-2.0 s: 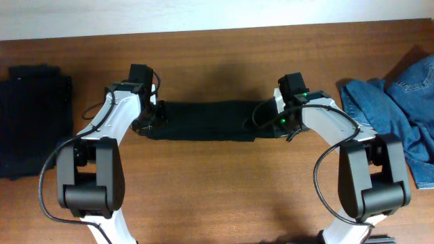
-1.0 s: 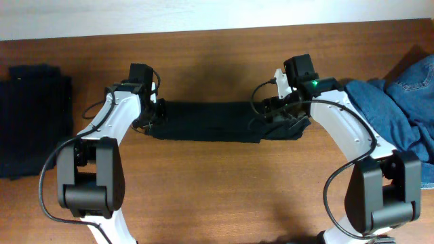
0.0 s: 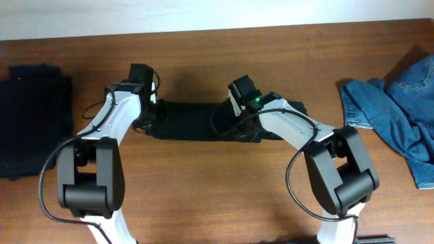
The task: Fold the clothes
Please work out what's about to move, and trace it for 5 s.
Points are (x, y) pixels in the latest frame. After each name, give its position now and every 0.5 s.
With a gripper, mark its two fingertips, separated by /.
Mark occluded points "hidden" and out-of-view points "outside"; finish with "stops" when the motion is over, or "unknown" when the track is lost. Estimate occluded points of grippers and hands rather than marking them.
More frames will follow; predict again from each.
black folded garment: (228, 121) (231, 121) (231, 121) (231, 121) (231, 121) (231, 121) (206, 123) (193, 122) (193, 122) (191, 121) (188, 121)
robot's left gripper: (155, 123)/(161, 121) (154, 123)/(161, 121) (154, 123)/(159, 122) (162, 114)/(166, 114) (185, 114)/(189, 114) (176, 122)/(180, 122) (144, 127)/(147, 126) (138, 126)/(141, 125) (144, 119)/(148, 118) (122, 113)/(137, 107) (103, 124)/(120, 119)
robot's right gripper: (240, 129)/(240, 129) (242, 131)/(243, 130) (239, 111)/(240, 111) (266, 109)/(269, 109) (278, 112)/(280, 112) (282, 114)/(284, 114) (282, 114)/(284, 114) (263, 108)/(263, 108) (252, 120)/(252, 120) (248, 118)/(248, 118) (243, 115)/(244, 115)

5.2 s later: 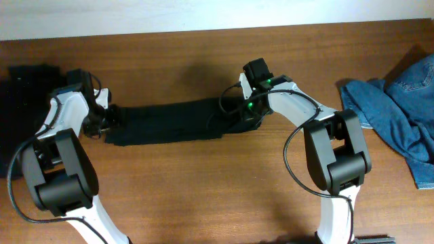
black folded garment: (187, 121) (187, 121) (190, 119) (197, 117) (204, 115) (212, 112) (223, 112) (233, 110) stops
robot's left gripper: (107, 131)/(124, 127) (119, 132)/(123, 131) (121, 119)/(124, 119) (142, 101)/(144, 101) (157, 96)/(160, 96) (177, 88)/(180, 89) (209, 79)/(213, 80) (232, 74)/(236, 75) (247, 87)/(252, 88) (230, 88)/(236, 90) (202, 88)/(207, 88)
robot's right gripper: (243, 115)/(244, 115) (243, 115)/(243, 115) (243, 114)/(243, 114) (238, 115)/(244, 114) (233, 104)/(254, 99) (271, 95)/(293, 97) (286, 98)/(308, 102) (289, 101)/(312, 104) (290, 101)/(312, 104) (280, 103)/(298, 105) (260, 102)/(272, 101)

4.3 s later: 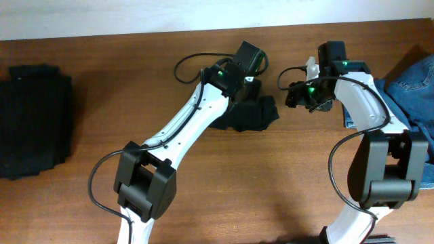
robot's left gripper: (243, 89)/(248, 90) (206, 86)/(211, 87) (197, 92)/(202, 93) (194, 97)/(199, 98) stops
robot's right gripper: (286, 103)/(306, 105) (267, 103)/(281, 102) (250, 100)/(263, 98) (244, 107)/(257, 106) (248, 107)/(263, 108) (241, 108)/(255, 108) (243, 109)/(253, 110) (244, 109)/(256, 110) (244, 112)/(258, 113) (248, 113)/(250, 113) (248, 102)/(249, 102)

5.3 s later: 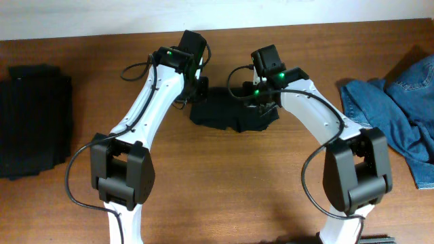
black folded garment: (234, 109) (235, 108) (242, 108) (248, 109) (255, 111) (257, 113) (257, 113) (258, 113) stops
robot's left gripper: (192, 99)/(197, 99) (191, 99)/(196, 100) (191, 100)/(196, 100) (191, 99)/(196, 100) (190, 99)/(195, 99) (195, 90)/(206, 91) (227, 98)/(239, 100) (233, 111)/(244, 112) (237, 109)/(247, 111) stops
robot's right gripper: (249, 99)/(249, 99) (253, 97)/(253, 97) (268, 101)/(268, 101) (274, 106)/(275, 106) (280, 120)/(281, 120) (281, 125)/(285, 125) (283, 125)/(283, 125) (284, 127)/(284, 127) (294, 110)/(294, 110) (298, 115)/(311, 116) (280, 112)/(289, 112)

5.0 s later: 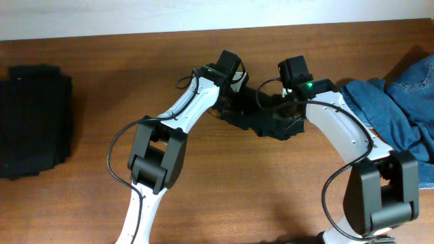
robot's left gripper: (237, 109)/(247, 111) (236, 110)/(247, 111) (233, 111)/(244, 112) (225, 107)/(236, 108) (225, 107)/(236, 108) (227, 106)/(236, 107) (235, 108)/(235, 108) (234, 107)/(237, 107) (233, 102)/(242, 103) (234, 101)/(236, 102) (234, 101)/(236, 101)
robot's right gripper: (280, 112)/(289, 112) (269, 112)/(269, 112) (294, 125)/(294, 125) (315, 121)/(315, 121) (269, 96)/(269, 96) (264, 111)/(264, 111) (286, 117)/(286, 117) (305, 121)/(305, 121) (300, 121)/(301, 121) (296, 125)/(301, 125) (292, 119)/(300, 119)

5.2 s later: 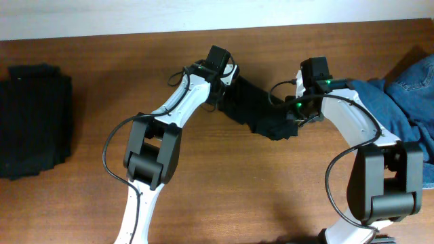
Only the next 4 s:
black folded garment: (258, 109) (258, 109) (258, 109) (263, 113) (264, 114) (264, 114) (264, 114) (264, 114) (270, 115)
robot's right gripper: (288, 116)/(296, 116) (266, 117)/(274, 116) (273, 133)/(274, 133) (287, 146)/(287, 146) (291, 146)/(293, 145) (305, 145)/(306, 145) (297, 104)/(297, 104) (287, 125)/(288, 125) (303, 129)/(304, 129)

